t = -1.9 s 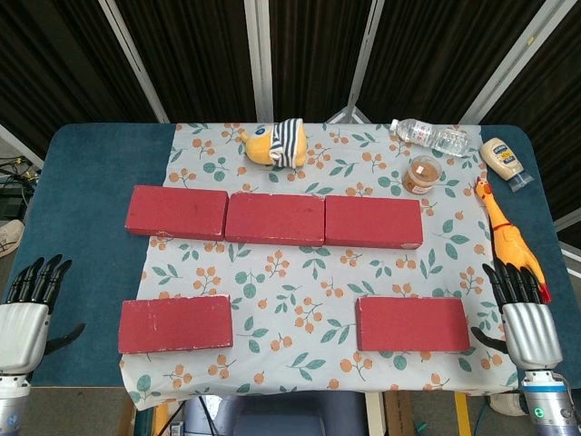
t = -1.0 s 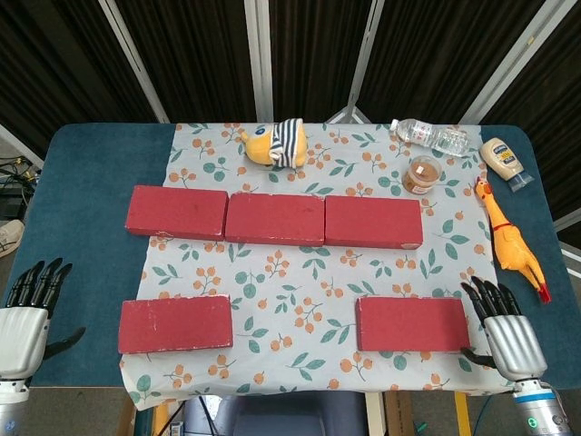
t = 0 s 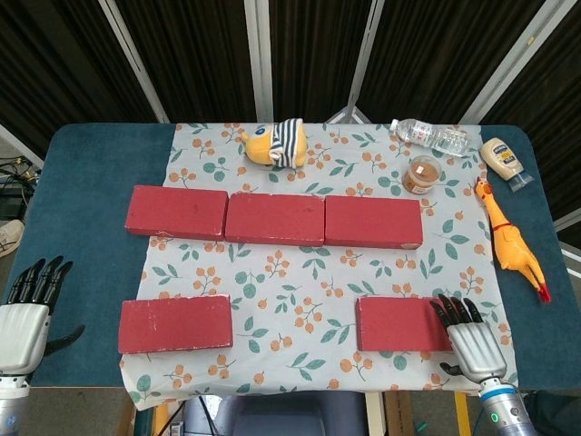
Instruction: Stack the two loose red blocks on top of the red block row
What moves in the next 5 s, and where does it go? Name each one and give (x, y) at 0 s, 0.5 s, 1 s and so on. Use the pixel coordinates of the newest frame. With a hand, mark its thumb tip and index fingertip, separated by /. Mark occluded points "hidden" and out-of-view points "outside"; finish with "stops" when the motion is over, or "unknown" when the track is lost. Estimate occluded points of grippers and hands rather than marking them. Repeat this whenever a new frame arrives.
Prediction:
red block: (412, 324) (412, 324) (412, 324) (411, 322) (410, 320) (409, 295) (396, 246) (344, 216) (325, 207) (328, 210) (331, 212)
left robot hand: (84, 325)/(72, 263) (83, 324)/(70, 261) (83, 323)/(71, 260) (83, 323)/(71, 260) (83, 324)/(72, 261) (81, 322)/(69, 259) (72, 310)/(55, 248) (68, 303)/(50, 243) stops
right robot hand: (440, 364)/(430, 302) (425, 357)/(412, 295) (416, 352)/(400, 291) (411, 350)/(393, 290) (408, 349)/(391, 290) (407, 324)/(393, 265) (392, 277)/(380, 216) (341, 244)/(326, 185) (322, 233)/(306, 177) (326, 236)/(310, 180) (329, 237)/(314, 182)

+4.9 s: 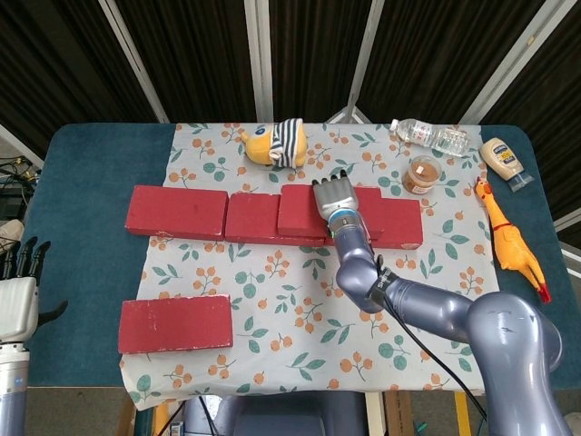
left robot hand: (67, 302)/(50, 242) (68, 302)/(52, 242) (69, 302)/(53, 243) (68, 302)/(52, 243) (68, 302)/(50, 242) (82, 305)/(66, 244) (106, 314)/(96, 251) (123, 314)/(119, 253) (157, 334)/(165, 272) (182, 351)/(199, 288) (186, 356)/(204, 295)
right robot hand: (329, 237)/(313, 182) (331, 238)/(315, 183) (332, 238)/(316, 183) (331, 239)/(314, 182) (338, 240)/(321, 178) (409, 254)/(405, 184) (491, 309)/(511, 237) (479, 332)/(502, 268) (481, 331)/(503, 267) stops

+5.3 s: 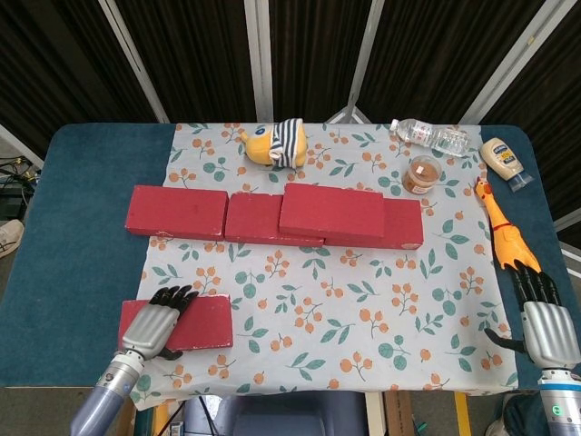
red block: (176, 324) (171, 320) (170, 308) (176, 271) (187, 216) (196, 190) (209, 195) (219, 201) (226, 204) (229, 205) (232, 206)
left robot hand: (182, 352)/(199, 292) (173, 349)/(185, 287) (172, 336)/(183, 276) (175, 299)/(191, 244) (183, 242)/(206, 189) (193, 215)/(213, 164) (205, 218)/(225, 169) (215, 223)/(234, 175) (223, 226)/(241, 178) (227, 226)/(244, 178) (229, 228)/(245, 180)
right robot hand: (485, 330)/(505, 264) (485, 329)/(505, 264) (484, 328)/(505, 264) (486, 326)/(507, 262) (490, 322)/(512, 260) (492, 322)/(514, 260) (493, 322)/(515, 260) (495, 321)/(518, 260) (497, 321)/(521, 260) stops

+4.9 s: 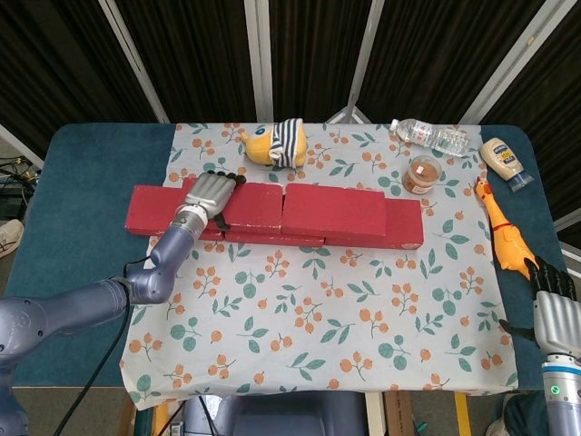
left robot hand: (229, 228)/(245, 180) (231, 229)/(248, 181) (230, 229)/(247, 179) (228, 229)/(245, 175) (232, 228)/(248, 174) (234, 229)/(250, 174) (234, 229)/(251, 174) (233, 228)/(251, 173) (209, 227)/(225, 177) (162, 225)/(172, 187) (163, 235)/(173, 198)

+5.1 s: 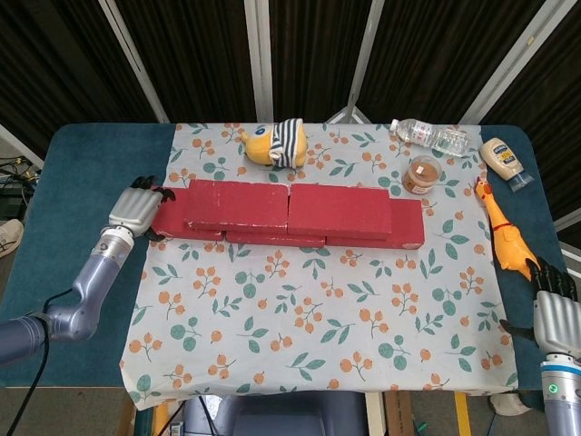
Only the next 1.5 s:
left robot hand: (164, 237)/(174, 199) (176, 241)/(186, 203) (172, 240)/(181, 205) (130, 270)/(132, 227)

